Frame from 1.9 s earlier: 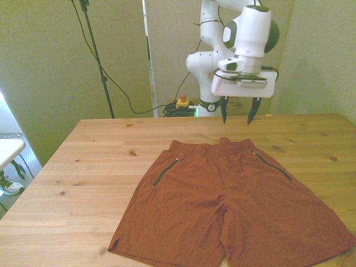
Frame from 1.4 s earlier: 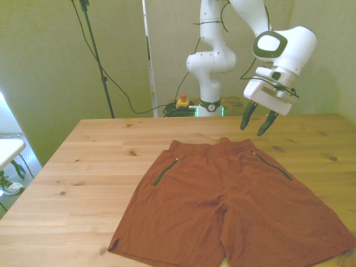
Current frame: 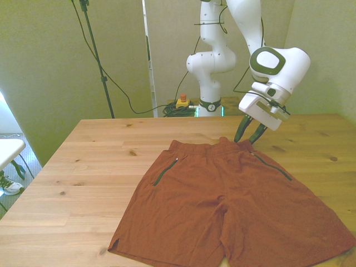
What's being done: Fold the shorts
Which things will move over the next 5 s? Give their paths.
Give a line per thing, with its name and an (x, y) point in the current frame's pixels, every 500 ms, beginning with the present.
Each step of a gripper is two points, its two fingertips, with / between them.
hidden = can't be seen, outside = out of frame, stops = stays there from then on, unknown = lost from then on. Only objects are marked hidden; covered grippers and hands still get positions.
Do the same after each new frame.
rust-orange shorts: (225, 208) (225, 208) (225, 208) (220, 206) (211, 205) (203, 203) (200, 202) stops
gripper: (237, 140)/(248, 146) (242, 144)/(247, 146) (246, 144)/(246, 144) (243, 121)/(243, 121) (213, 114)/(213, 114) (183, 121)/(183, 121) (173, 136)/(176, 137) (169, 137)/(180, 140) (169, 125)/(190, 131) (229, 140)/(249, 146) (252, 150)/(264, 157)

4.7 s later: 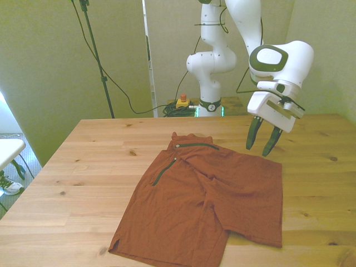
rust-orange shorts: (200, 202) (200, 202) (200, 203) (200, 203) (200, 203) (200, 203) (197, 205) (190, 209) (184, 211) (180, 213) (180, 213)
gripper: (247, 147)/(263, 153) (254, 153)/(266, 160) (249, 163)/(263, 170) (257, 171)/(271, 176) (268, 174)/(275, 177) (263, 177)/(263, 177) (252, 169)/(252, 169) (209, 165)/(209, 165) (175, 178)/(175, 178) (115, 185)/(115, 185) (181, 154)/(186, 155)

